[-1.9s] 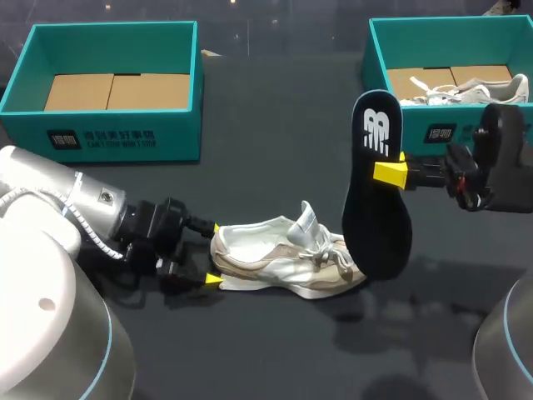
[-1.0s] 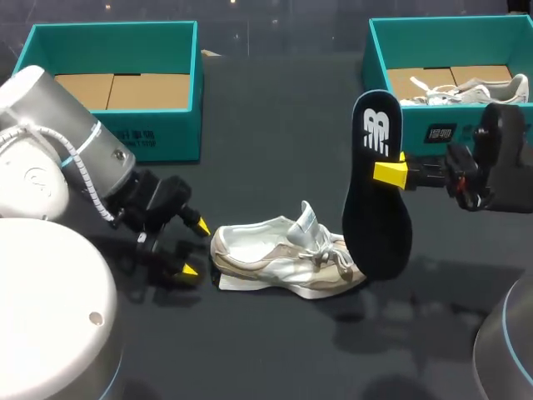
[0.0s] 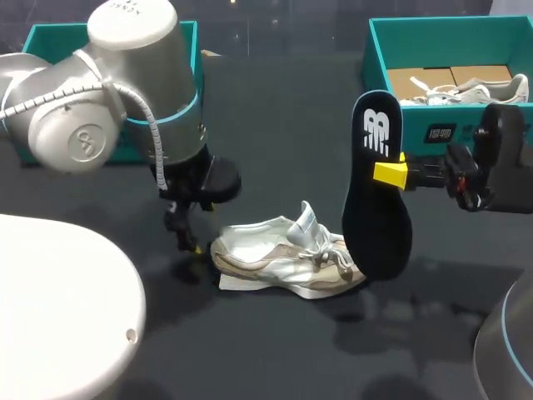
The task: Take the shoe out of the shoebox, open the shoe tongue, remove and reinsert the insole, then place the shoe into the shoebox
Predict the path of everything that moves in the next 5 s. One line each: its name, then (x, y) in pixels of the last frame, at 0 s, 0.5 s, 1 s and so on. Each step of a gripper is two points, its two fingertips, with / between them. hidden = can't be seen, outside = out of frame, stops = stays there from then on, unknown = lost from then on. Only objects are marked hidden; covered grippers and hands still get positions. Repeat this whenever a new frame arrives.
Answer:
robot's left gripper: (206, 213)/(195, 251) (211, 215)/(202, 255) (228, 199)/(218, 240) (250, 196)/(244, 235) (266, 205)/(262, 238) (270, 218)/(267, 245) (272, 229)/(270, 247) (273, 240)/(273, 242) (275, 235)/(275, 236) (271, 219)/(269, 220) (276, 217)/(274, 218)

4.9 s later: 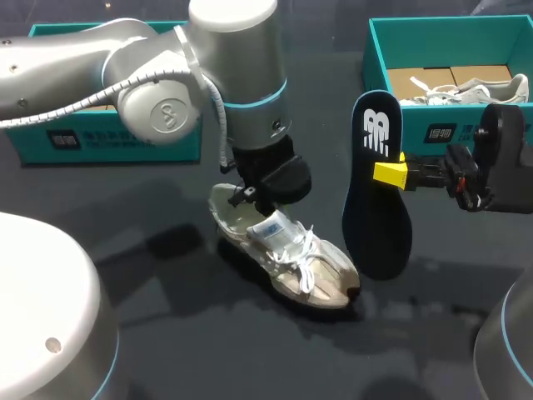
white and beige sneaker: (284, 248) (280, 254) (277, 263) (277, 271) (283, 273) (289, 274) stops
black and blue insole: (377, 187) (377, 187) (377, 187) (377, 187) (377, 187) (377, 187) (377, 187) (377, 187) (377, 187) (379, 184) (385, 172)
robot's left gripper: (274, 218)/(273, 219) (282, 220)/(280, 221) (283, 227)/(281, 228) (288, 240)/(286, 241) (294, 244)/(292, 244) (305, 248)/(299, 248) (334, 229)/(297, 238) (338, 192)/(296, 213) (332, 179)/(293, 203) (327, 158)/(297, 186) (312, 147)/(293, 178)
robot's right gripper: (373, 171)/(373, 169) (373, 171)/(373, 169) (373, 171)/(373, 169) (373, 171)/(373, 169) (373, 171)/(373, 169) (373, 171)/(373, 169) (373, 171)/(373, 169) (373, 171)/(373, 169) (373, 171)/(373, 169) (373, 171)/(373, 169) (384, 146)/(384, 145)

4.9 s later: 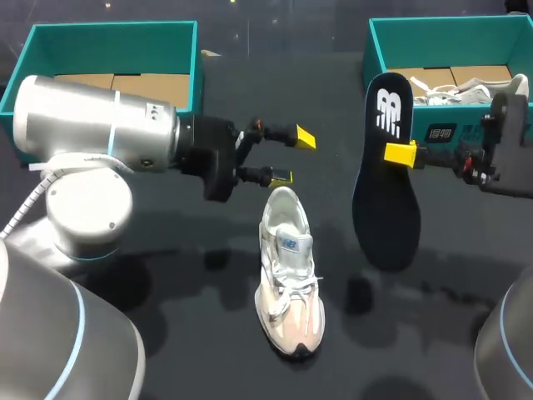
black and blue insole: (386, 173) (379, 169) (369, 166) (358, 166) (345, 164) (330, 161) (321, 159) (319, 158) (316, 157) (312, 156) (297, 161)
robot's left gripper: (312, 146)/(292, 177) (301, 144)/(288, 176) (307, 140)/(295, 174) (310, 142)/(299, 175) (303, 138)/(296, 172) (307, 140)/(302, 170) (309, 149)/(307, 163) (313, 151)/(311, 161) (313, 152)/(312, 159) (313, 153)/(313, 155) (296, 159)/(295, 161)
robot's right gripper: (384, 153)/(384, 152) (374, 139)/(374, 139) (365, 135)/(366, 135) (354, 135)/(355, 136) (340, 130)/(341, 131) (323, 131)/(323, 132) (312, 130)/(312, 132) (308, 130)/(308, 132) (306, 130)/(306, 132) (305, 128)/(306, 133) (325, 119)/(327, 152)

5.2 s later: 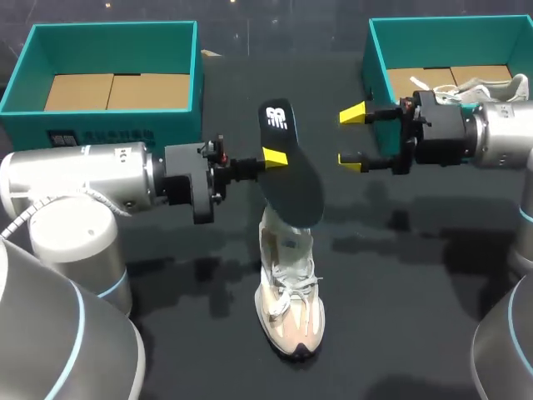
black and blue insole: (288, 165) (270, 171) (267, 154) (265, 138) (266, 133) (265, 132) (264, 135) (264, 139) (264, 147) (264, 159) (265, 167)
robot's left gripper: (286, 162)/(285, 164) (267, 166)/(267, 169) (266, 151)/(266, 154) (264, 141)/(265, 144) (266, 142)/(266, 145) (266, 141)/(266, 143) (265, 138)/(265, 140) (264, 139)/(264, 140) (262, 140)/(262, 139) (262, 149)/(262, 147) (263, 153)/(263, 151)

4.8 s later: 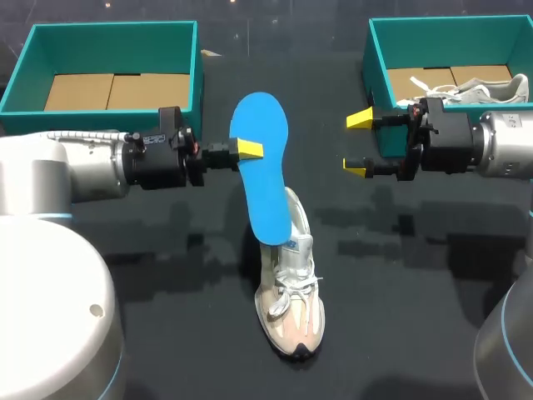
robot's right gripper: (346, 125)/(343, 161) (346, 125)/(343, 161) (343, 114)/(352, 147) (321, 101)/(350, 128) (290, 97)/(336, 115) (255, 97)/(312, 102) (238, 108)/(298, 101) (244, 104)/(304, 96) (271, 103)/(330, 103) (291, 103)/(346, 114) (308, 105)/(357, 125)

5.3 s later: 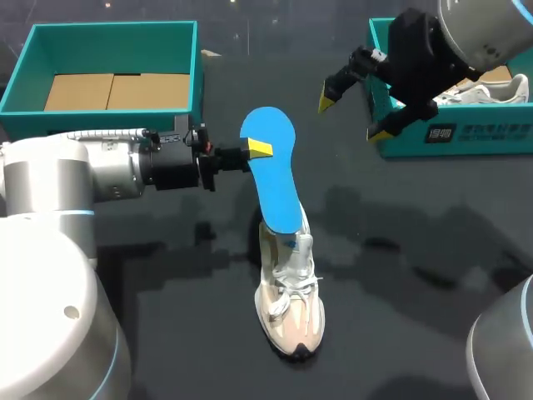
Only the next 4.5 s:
black and blue insole: (272, 168) (272, 168) (272, 165) (266, 148) (257, 122) (253, 105) (254, 106) (255, 112) (253, 117) (261, 140)
robot's left gripper: (271, 153)/(271, 150) (271, 153)/(271, 150) (271, 153)/(271, 150) (267, 141)/(267, 139) (259, 124)/(260, 124) (253, 107)/(253, 108) (257, 116)/(257, 118) (255, 125)/(255, 128) (255, 123)/(256, 126) (260, 139)/(261, 142)
robot's right gripper: (320, 109)/(363, 134) (339, 119)/(370, 150) (347, 122)/(364, 158) (351, 128)/(359, 165) stops

